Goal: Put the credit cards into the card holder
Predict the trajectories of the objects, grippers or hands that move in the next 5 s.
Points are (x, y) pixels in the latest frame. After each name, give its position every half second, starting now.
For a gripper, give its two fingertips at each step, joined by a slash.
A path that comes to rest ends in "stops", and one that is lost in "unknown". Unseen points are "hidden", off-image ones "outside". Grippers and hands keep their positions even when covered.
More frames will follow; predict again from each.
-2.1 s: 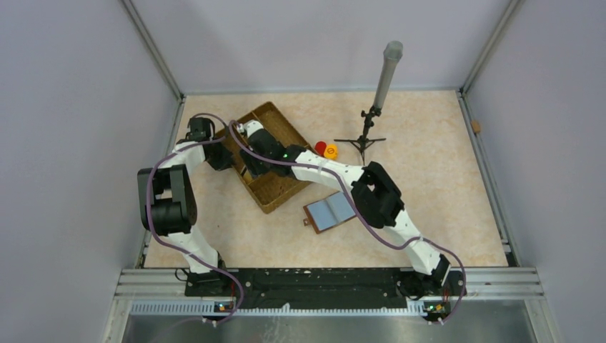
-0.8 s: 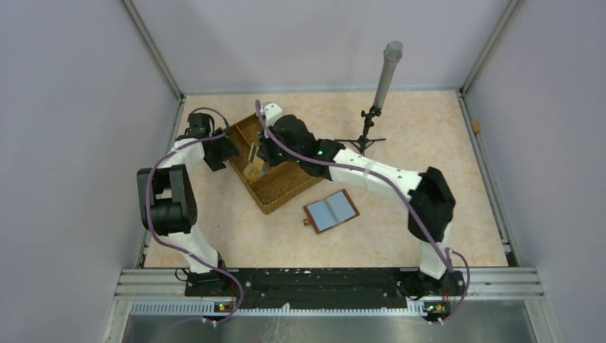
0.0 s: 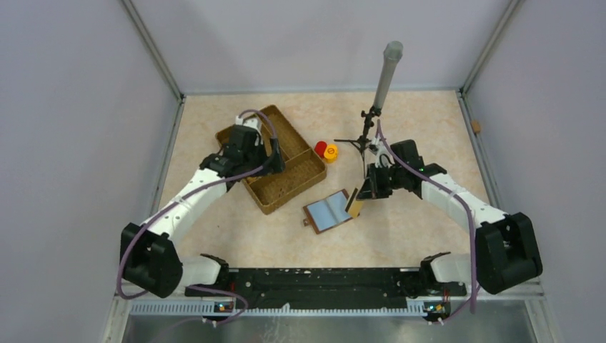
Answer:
brown card holder with blue pockets: (330, 211) (330, 211) (330, 212) (329, 214) (328, 215) (328, 216) (328, 217) (328, 217) (329, 221) stops
gold card with black stripe: (354, 203) (348, 208) (345, 209) (342, 211) (341, 212) (339, 213) (337, 212) (335, 217) (332, 222) (329, 224) (334, 221)
robot's left gripper: (259, 170)/(283, 166) (291, 208)/(312, 202) (289, 200)/(312, 197) (308, 205)/(330, 203) (301, 216)/(325, 213) (294, 217)/(316, 214) (298, 219)/(314, 216) (301, 218)/(312, 216) stops
robot's right gripper: (357, 197)/(357, 197) (350, 203)/(350, 203) (347, 203)/(347, 203) (345, 205)/(345, 205) (341, 208)/(341, 208) (340, 207)/(340, 207) (338, 206)/(338, 206) (337, 212)/(337, 212) (334, 218)/(334, 218) (330, 219)/(330, 219) (327, 217)/(334, 217)

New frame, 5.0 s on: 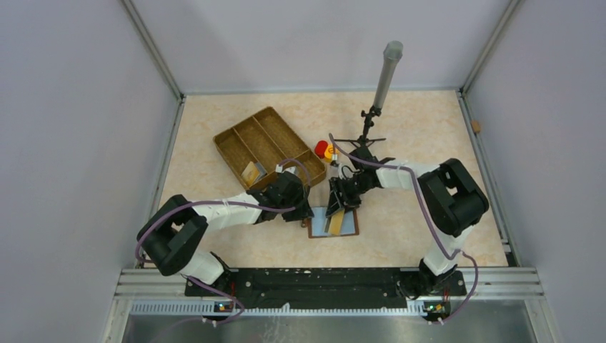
robot's right gripper: (327, 216)/(335, 215) (334, 198)/(346, 195) (345, 208)/(357, 208) (345, 212)/(354, 212) (347, 211)/(356, 210) (345, 209)/(354, 208) (341, 208)/(348, 207) (339, 208)/(346, 208) (341, 211)/(347, 211) stops

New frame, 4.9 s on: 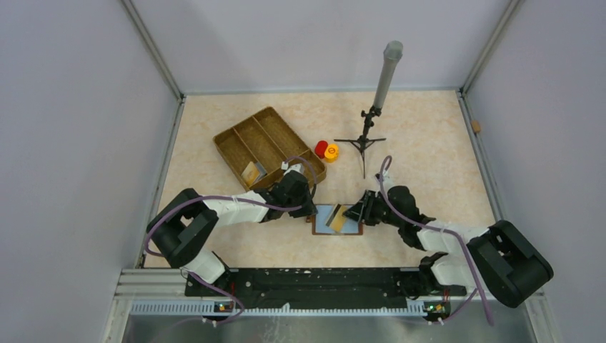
brown card holder with blue pockets: (337, 219) (337, 219) (337, 219) (336, 219) (335, 222) (331, 228) (327, 232) (323, 236) stops
gold card with black stripe: (337, 218) (338, 218) (338, 218) (337, 219) (336, 220) (333, 226) (328, 232) (324, 237) stops
robot's right gripper: (344, 213)/(348, 213) (345, 207)/(351, 208) (343, 207)/(349, 207) (339, 206)/(344, 205) (340, 207)/(340, 207) (337, 212)/(337, 212) (334, 218)/(334, 218) (331, 221)/(331, 221) (339, 216)/(344, 217) (335, 231)/(338, 233) (338, 234)/(341, 235)

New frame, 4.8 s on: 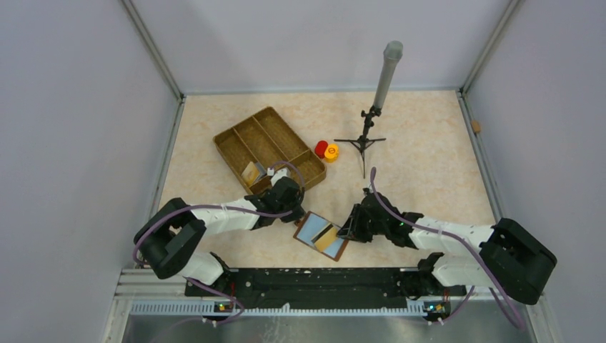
robot's left gripper: (304, 213)/(304, 213) (304, 213)/(304, 213) (304, 214)/(304, 214) (302, 216)/(302, 216) (297, 217)/(304, 214) (292, 226)/(302, 224) (296, 229)/(299, 228) (295, 232)/(304, 230) (274, 196)/(299, 191) (211, 183)/(237, 173) (198, 187)/(224, 175)
robot's right gripper: (337, 234)/(341, 236) (335, 232)/(339, 233) (333, 229)/(334, 230) (327, 225)/(329, 226) (335, 221)/(343, 222) (324, 234)/(330, 234) (319, 233)/(324, 233) (321, 229)/(326, 230) (308, 194)/(327, 190) (263, 176)/(282, 168) (246, 169)/(262, 159)

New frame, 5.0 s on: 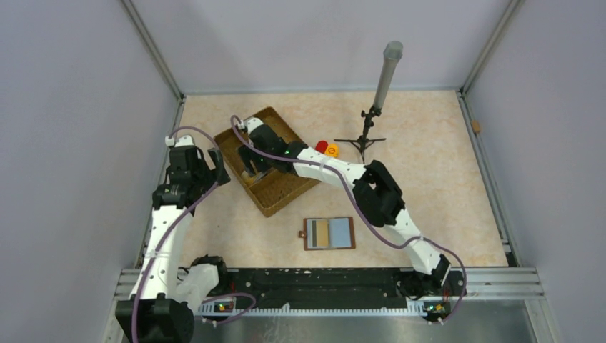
plain gold card: (251, 172) (251, 172) (251, 172) (257, 170) (270, 177) (285, 201) (301, 225) (312, 233) (318, 231) (321, 232) (324, 232)
robot's left gripper: (198, 187)/(224, 175) (198, 187)/(224, 175) (199, 187)/(225, 175) (202, 186)/(228, 176) (235, 177)/(258, 177) (294, 209)/(303, 221) (308, 231)/(308, 231) (307, 234)/(307, 234) (318, 229)/(318, 229) (323, 231)/(323, 231) (325, 231)/(325, 231)
robot's right gripper: (246, 170)/(262, 160) (251, 169)/(262, 162) (254, 164)/(260, 160) (254, 158)/(254, 158) (287, 166)/(287, 166) (310, 217)/(310, 217) (306, 221)/(306, 221) (334, 205)/(346, 202) (351, 219)/(361, 220) stops

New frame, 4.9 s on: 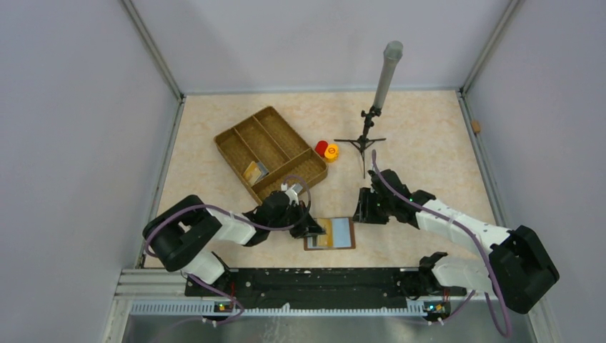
brown card holder with blue pockets: (329, 233) (329, 233) (330, 232) (328, 233) (326, 233) (319, 234) (311, 234) stops
gold card with black stripe: (320, 233) (320, 233) (322, 232) (320, 234) (317, 234) (310, 234) (303, 234) stops
plain gold card: (324, 232) (325, 232) (326, 231) (327, 232) (326, 232) (320, 234) (312, 234) (309, 234) (307, 235) (307, 235) (314, 235)
robot's left gripper: (325, 231)/(325, 231) (325, 231)/(325, 231) (327, 230)/(327, 230) (329, 230)/(329, 230) (326, 232)/(330, 230) (319, 232)/(331, 228) (311, 232)/(328, 229) (305, 228)/(326, 226) (298, 227)/(321, 225) (297, 234)/(319, 232) (306, 235)/(326, 232)
robot's right gripper: (353, 219)/(362, 220) (353, 220)/(362, 221) (348, 226)/(357, 227) (345, 228)/(351, 229) stops

